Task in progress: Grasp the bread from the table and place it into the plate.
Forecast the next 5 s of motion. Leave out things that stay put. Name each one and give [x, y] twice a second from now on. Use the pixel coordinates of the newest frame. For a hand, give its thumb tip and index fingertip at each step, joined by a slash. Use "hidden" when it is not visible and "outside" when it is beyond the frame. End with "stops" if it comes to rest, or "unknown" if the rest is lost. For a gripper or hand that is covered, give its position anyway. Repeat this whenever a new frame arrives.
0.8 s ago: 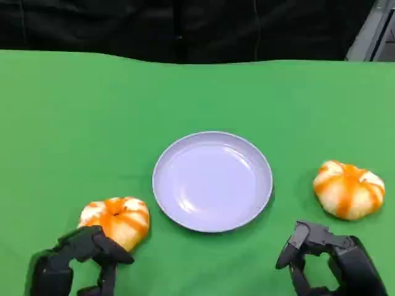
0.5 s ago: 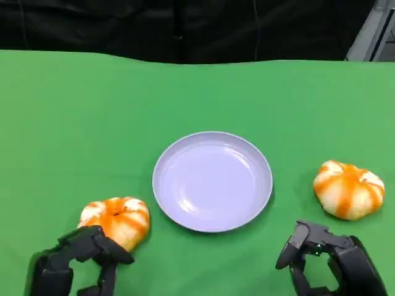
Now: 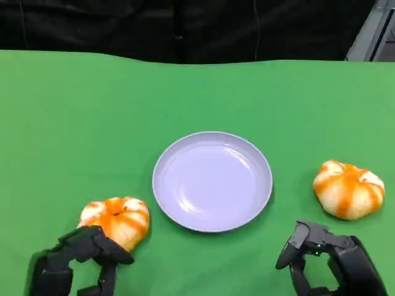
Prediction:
orange striped bread bun: [114, 228] [114, 228] [114, 228] [114, 228] [114, 228] [113, 228] [115, 220] [121, 203] [126, 193] [131, 182] [153, 172]
left black robot hand: [112, 259]/[133, 261] [130, 256]/[136, 226] [133, 263]/[133, 206] [132, 267]/[134, 193] [127, 264]/[134, 195] [124, 262]/[130, 204] [124, 253]/[132, 207] [127, 234]/[138, 194] [133, 225]/[144, 186] [138, 216]/[151, 177] [159, 205]/[172, 168]

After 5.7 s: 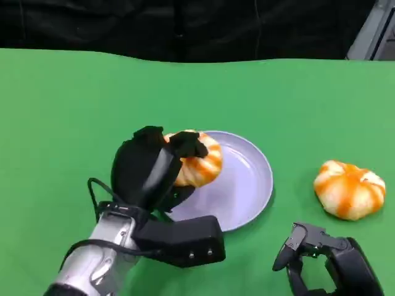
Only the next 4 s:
orange striped bread bun: [189, 159] [204, 174] [199, 186] stops
left black robot hand: [194, 188]/[206, 154] [209, 205]/[222, 156] [209, 219]/[216, 149] [208, 221]/[210, 146] [194, 225]/[198, 149] [162, 228]/[179, 184] [120, 234]/[149, 237] [117, 253]/[136, 256] [120, 260]/[131, 259]

